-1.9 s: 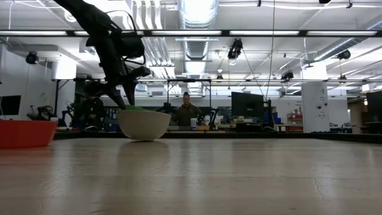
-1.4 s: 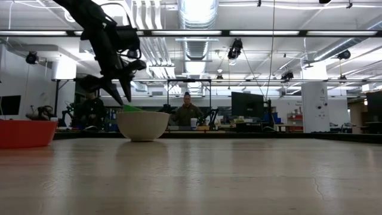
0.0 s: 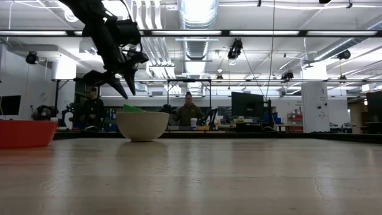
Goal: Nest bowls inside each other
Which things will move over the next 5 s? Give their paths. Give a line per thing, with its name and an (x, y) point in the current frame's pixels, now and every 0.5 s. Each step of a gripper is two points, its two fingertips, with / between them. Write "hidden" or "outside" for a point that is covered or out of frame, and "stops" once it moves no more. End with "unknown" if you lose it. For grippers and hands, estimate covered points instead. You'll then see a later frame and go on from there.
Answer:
robot's left gripper: (126, 98)/(133, 95) (127, 98)/(134, 94) (125, 106)/(132, 103) (113, 98)/(120, 95) (91, 90)/(98, 88) (69, 94)/(78, 91) (50, 103)/(63, 101) (50, 111)/(63, 110) (50, 118)/(62, 117) (48, 123)/(60, 123) (53, 125)/(60, 125)

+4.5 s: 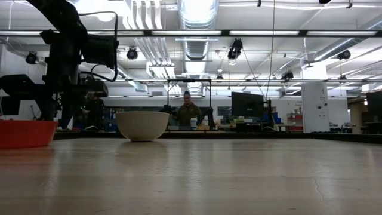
red bowl: (22, 134) (24, 134) (25, 134) (31, 133) (47, 126) (63, 120) (75, 107) (86, 102) (100, 102) (119, 100) (126, 101)
robot's left gripper: (48, 123)/(60, 123) (53, 125)/(60, 125) (55, 125)/(56, 125) (60, 125)/(60, 125) (75, 119)/(76, 119) (85, 106)/(85, 106) (93, 93)/(93, 93) (103, 87)/(103, 87) (114, 90)/(114, 90) (131, 91)/(132, 91) (140, 93)/(140, 93)

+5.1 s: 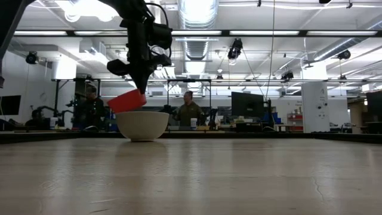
red bowl: (127, 102) (130, 102) (140, 103) (143, 105) stops
robot's left gripper: (140, 93)/(141, 93) (142, 93)/(143, 93) (151, 92)/(152, 92) (153, 95)/(154, 95) (153, 100)/(154, 100) (152, 100)/(153, 100) (151, 97)/(152, 97) (151, 100)/(151, 100) (150, 100)/(154, 99) (150, 97)/(158, 95) (150, 98)/(157, 96)

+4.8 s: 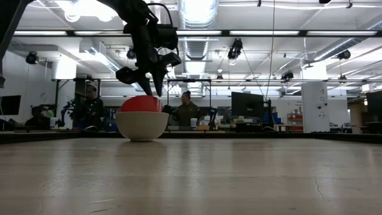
red bowl: (141, 107) (141, 108) (140, 108) (140, 116) (141, 120) stops
robot's left gripper: (150, 97)/(157, 95) (151, 98)/(155, 96) (150, 100)/(152, 100) (149, 101)/(153, 99) (149, 99)/(158, 96) (161, 86)/(168, 82) (176, 69)/(182, 65) (192, 58)/(197, 54) (180, 47)/(184, 42) (155, 39)/(158, 33) (135, 37)/(135, 30)

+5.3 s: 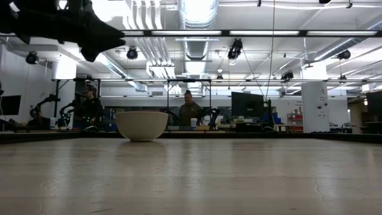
robot's left gripper: (126, 41)/(125, 33) (115, 51)/(112, 43) (110, 60)/(107, 53) (106, 79)/(103, 73) (104, 86)/(101, 80) stops

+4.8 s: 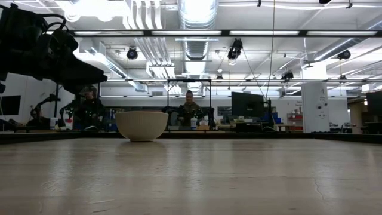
robot's right gripper: outside outside outside outside outside outside outside outside outside outside (312, 1)/(310, 3)

